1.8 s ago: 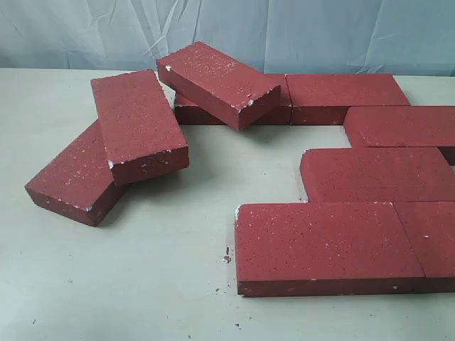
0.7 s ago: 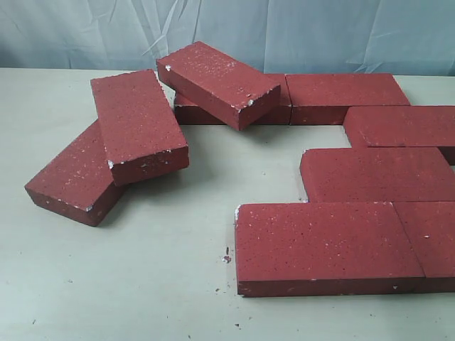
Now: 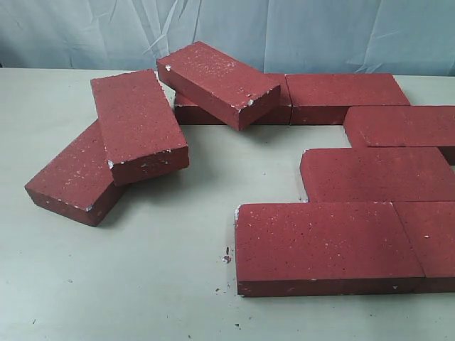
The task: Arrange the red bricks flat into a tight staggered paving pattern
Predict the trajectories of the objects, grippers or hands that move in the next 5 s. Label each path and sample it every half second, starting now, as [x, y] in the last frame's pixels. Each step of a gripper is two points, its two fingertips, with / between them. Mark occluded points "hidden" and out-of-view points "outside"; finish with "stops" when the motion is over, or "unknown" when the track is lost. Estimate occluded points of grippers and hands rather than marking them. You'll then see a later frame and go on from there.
red brick: [139, 126] [139, 126] [139, 126] [139, 126] [139, 126] [139, 126] [133, 123] [138, 118] [163, 132] [177, 148] [181, 154]
robot's left gripper: outside outside outside [45, 106]/[46, 106] [45, 104]/[45, 104] [46, 104]/[46, 104] [46, 104]/[47, 104] [48, 102]/[48, 102] [38, 85]/[38, 85] [42, 95]/[42, 95] [37, 87]/[37, 87]
robot's right gripper: outside outside [347, 101]/[347, 101] [258, 116]/[258, 116] [178, 122]/[214, 147] [154, 134]/[188, 162] [153, 140]/[172, 158] [170, 128]/[184, 145] [215, 149]/[230, 148] [226, 161]/[238, 152] [223, 114]/[245, 114]

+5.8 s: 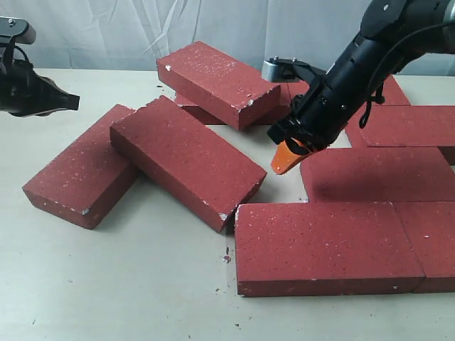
red brick: [187, 163] [187, 163] [188, 160] [193, 144] [199, 128] [214, 144] [211, 156] [210, 161] [210, 161] [210, 161] [211, 156]
robot's left gripper: [76, 103]/[76, 103] [98, 105]/[98, 105] [114, 113]/[114, 113] [126, 113]/[126, 113] [128, 109]/[128, 109] [153, 148]/[153, 148] [140, 147]/[141, 147] [135, 142]/[139, 145] [133, 190]/[133, 190] [149, 201]/[150, 201] [160, 202]/[160, 202]
robot's right gripper: [274, 171]/[274, 171] [271, 193]/[271, 192] [273, 201]/[273, 200] [251, 168]/[251, 168] [270, 120]/[270, 120] [299, 127]/[299, 127] [282, 142]/[282, 142] [302, 151]/[308, 143] [263, 151]/[263, 151] [237, 192]/[237, 192] [245, 194]/[245, 194]

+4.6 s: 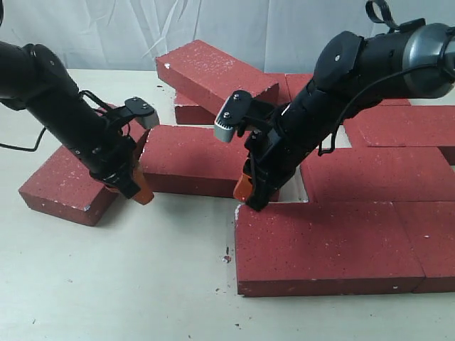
red brick: [210, 161] [212, 154] [214, 147] [216, 140] [218, 137] [218, 137] [219, 137] [223, 137] [229, 136] stops
robot's left gripper: [150, 203]/[151, 203] [164, 199]/[164, 199] [176, 179]/[176, 180] [182, 166]/[182, 166] [183, 163]/[183, 164] [139, 129]/[140, 129] [158, 135]/[158, 135] [168, 136]/[169, 137] [158, 129]/[158, 129] [156, 132]/[157, 132] [164, 135]/[164, 135]
robot's right gripper: [237, 195]/[237, 195] [247, 192]/[247, 191] [258, 177]/[258, 177] [263, 166]/[264, 165] [271, 161]/[271, 161] [274, 156]/[274, 155] [273, 156]/[274, 156] [272, 162]/[272, 162] [280, 168]/[280, 168] [310, 140]/[310, 140] [316, 136]/[316, 136]

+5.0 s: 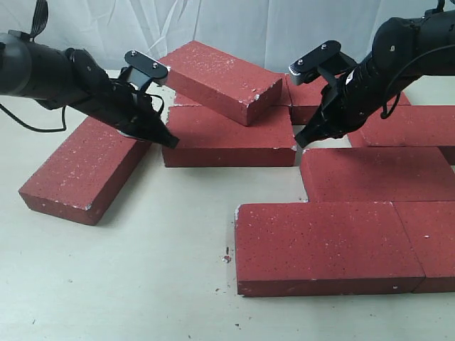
red brick: [230, 136] [241, 136] [253, 136] [262, 136] [269, 136] [278, 136] [287, 136] [295, 136] stops
robot's left gripper: [164, 135]/[164, 135] [178, 135]/[178, 135] [194, 136]/[195, 136] [182, 133]/[182, 133] [200, 152]/[200, 152] [218, 151]/[218, 152] [235, 153]/[235, 153] [234, 153]/[234, 153] [221, 157]/[221, 158] [195, 135]/[195, 135] [173, 121]/[173, 121]
robot's right gripper: [316, 136]/[316, 136] [314, 136]/[314, 136] [313, 136]/[313, 136] [313, 136]/[313, 136] [348, 124]/[349, 124] [350, 122]/[350, 122] [350, 122]/[350, 122] [349, 122]/[349, 122] [347, 121]/[347, 121] [334, 122]/[334, 122] [305, 125]/[305, 125]

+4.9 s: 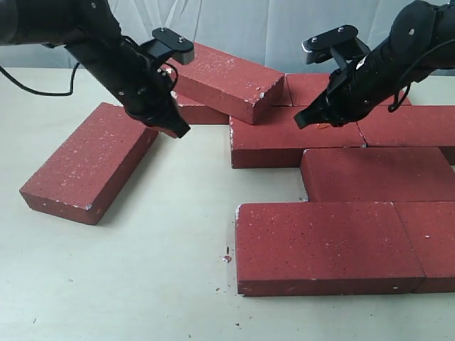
red brick: [220, 82] [220, 82] [220, 82] [220, 82] [222, 80] [212, 53] [205, 77] [189, 114] [185, 150] [184, 151] [194, 141]
robot's left gripper: [181, 135]/[181, 135] [100, 71]/[100, 71] [111, 59]/[111, 59] [143, 61]/[144, 61] [165, 65]/[165, 65] [149, 35]/[149, 35] [130, 62]/[131, 63] [105, 117]/[105, 117] [108, 173]/[108, 173] [82, 158]/[82, 158] [118, 158]/[118, 158]
robot's right gripper: [316, 124]/[316, 124] [282, 99]/[283, 99] [288, 91]/[288, 91] [283, 102]/[283, 102] [278, 96]/[278, 96] [282, 61]/[282, 61] [285, 84]/[285, 84] [259, 119]/[259, 119] [264, 148]/[264, 148] [229, 148]/[229, 148] [262, 117]/[262, 117]

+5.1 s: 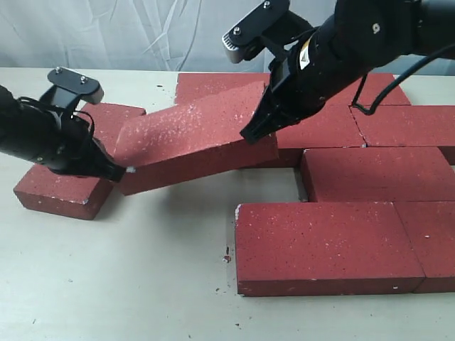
red brick: [196, 139] [177, 158] [162, 165] [158, 176] [155, 183] [154, 186] [154, 186] [154, 186] [154, 185] [160, 183] [163, 182]
red brick: [82, 160] [77, 155] [67, 158] [59, 161] stops
robot's left gripper: [121, 171]/[121, 171] [110, 175]/[110, 175] [86, 185]/[87, 185] [77, 140]/[77, 140] [74, 165]/[75, 165] [55, 162]/[55, 162] [75, 152]/[75, 152] [84, 166]/[84, 166] [87, 172]/[88, 172] [92, 170]/[93, 170] [94, 171]/[95, 171]
robot's right gripper: [262, 122]/[262, 122] [244, 156]/[244, 155] [232, 169]/[233, 169] [217, 182]/[237, 160] [236, 153]/[236, 153] [249, 158]/[249, 158] [182, 249]/[182, 248] [187, 252]/[187, 252] [193, 228]/[193, 228] [195, 218]/[195, 218] [203, 210]/[203, 210]

